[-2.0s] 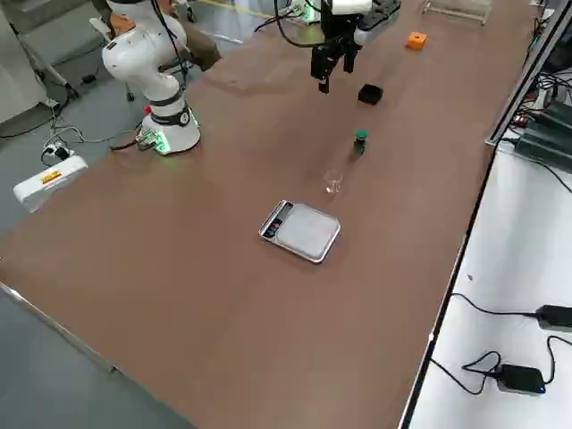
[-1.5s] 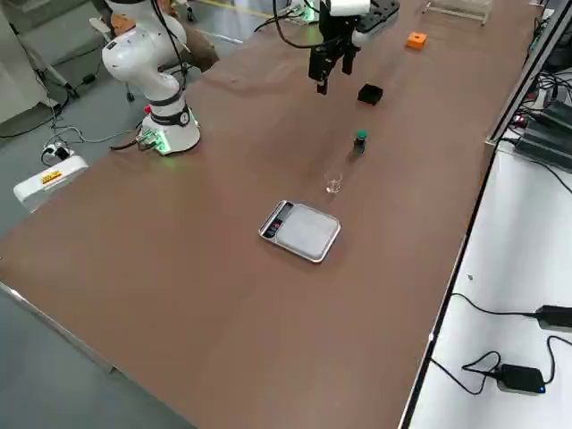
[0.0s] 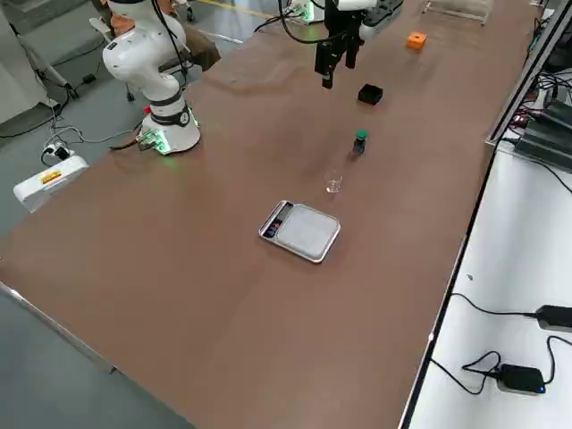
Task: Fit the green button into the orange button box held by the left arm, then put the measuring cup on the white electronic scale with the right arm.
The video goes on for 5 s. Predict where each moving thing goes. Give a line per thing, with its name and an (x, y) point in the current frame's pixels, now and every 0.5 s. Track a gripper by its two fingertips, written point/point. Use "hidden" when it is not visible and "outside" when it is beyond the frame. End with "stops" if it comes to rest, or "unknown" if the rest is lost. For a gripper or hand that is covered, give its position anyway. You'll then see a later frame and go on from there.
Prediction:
left gripper: (327, 88)/(350, 67) (327, 88)/(350, 68) (335, 105)/(354, 86) (345, 127)/(360, 109) (355, 148)/(365, 131) (357, 151)/(364, 136) (357, 150)/(362, 137) stops
right gripper: outside (429, 21)/(435, 10) (425, 26)/(432, 15) (421, 32)/(427, 22) (417, 38)/(423, 29) (416, 40)/(421, 31) stops

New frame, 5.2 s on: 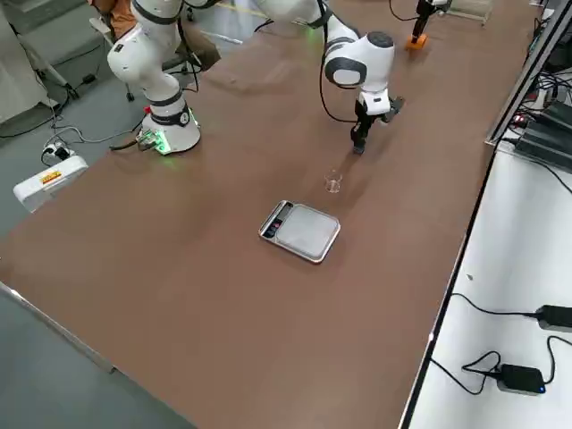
green push button: (359, 143) (360, 137) (362, 128) (368, 106) (373, 84) (373, 81) (372, 84) stops
orange button box: (416, 41) (416, 41) (419, 38) (430, 29) (441, 19) (444, 18) (446, 20) stops
left gripper: (358, 147)/(361, 140) (359, 142)/(362, 134) (361, 132)/(364, 125) (367, 110)/(370, 103) (372, 88)/(375, 81) (372, 85)/(375, 78) (371, 87)/(373, 81) stops
right gripper: (414, 44)/(419, 35) (414, 44)/(419, 35) (416, 43)/(421, 33) (427, 34)/(433, 24) (438, 25)/(444, 14) (441, 25)/(447, 14) (442, 26)/(448, 15) stops

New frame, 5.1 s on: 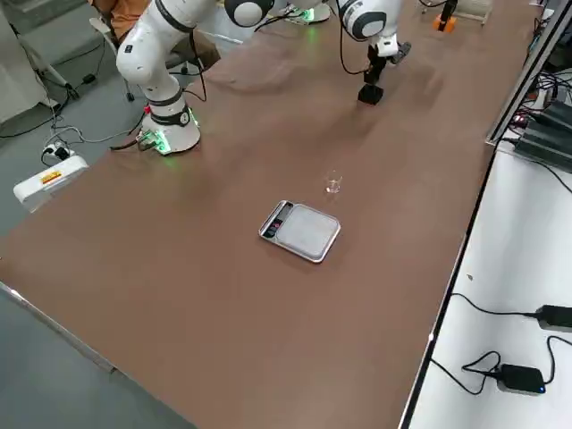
orange button box: (444, 24) (444, 22) (441, 21) (429, 30) (417, 40) (400, 51) (384, 62) (381, 66) (381, 69) (380, 72) (379, 76)
left gripper: (370, 90)/(373, 84) (370, 88)/(377, 79) (370, 84)/(382, 71) (372, 72)/(388, 58) (368, 65)/(388, 50) (343, 79)/(364, 61) (317, 93)/(340, 73) (321, 116)/(343, 96) (333, 141)/(353, 121) (340, 161)/(359, 142) (339, 171)/(355, 154)
right gripper: (441, 30)/(447, 20) (440, 28)/(446, 17) (437, 29)/(444, 17) (426, 38)/(432, 26) (413, 47)/(419, 35) (396, 58)/(403, 46) (379, 69)/(387, 57) (375, 74)/(383, 61) (375, 76)/(383, 64) (375, 80)/(383, 67) (373, 83)/(381, 70)

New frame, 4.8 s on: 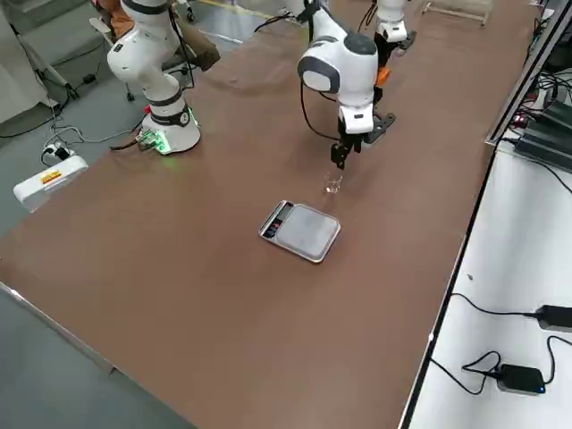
left gripper: (341, 169)/(357, 151) (336, 175)/(352, 158) (333, 179)/(347, 164) (334, 177)/(346, 164) (335, 178)/(345, 167) (336, 179)/(345, 169) (338, 180)/(344, 172) stops

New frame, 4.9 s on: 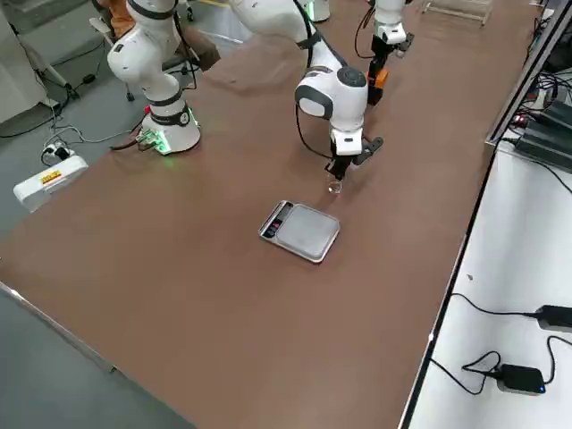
clear measuring cup: (335, 183) (336, 182) (336, 183) (329, 193) (322, 204) (316, 215) (316, 225) stops
left gripper: (339, 180)/(342, 175) (339, 178)/(342, 174) (337, 179)/(341, 175) (330, 189)/(334, 185) (323, 199)/(327, 195) (317, 209)/(321, 205) (317, 219)/(320, 214) (316, 223)/(321, 216) (314, 224)/(323, 213) (313, 225)/(325, 210) (317, 197)/(332, 179)

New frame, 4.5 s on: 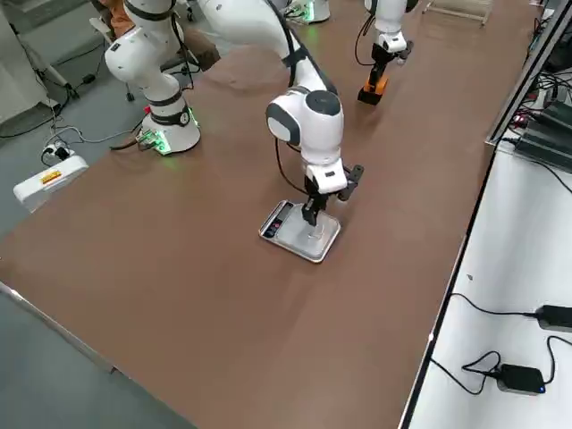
left gripper: (313, 225)/(325, 210) (317, 197)/(332, 179) (320, 169)/(339, 148) (324, 140)/(345, 117) (326, 106)/(347, 83) (327, 85)/(349, 62) (327, 82)/(349, 60) stops

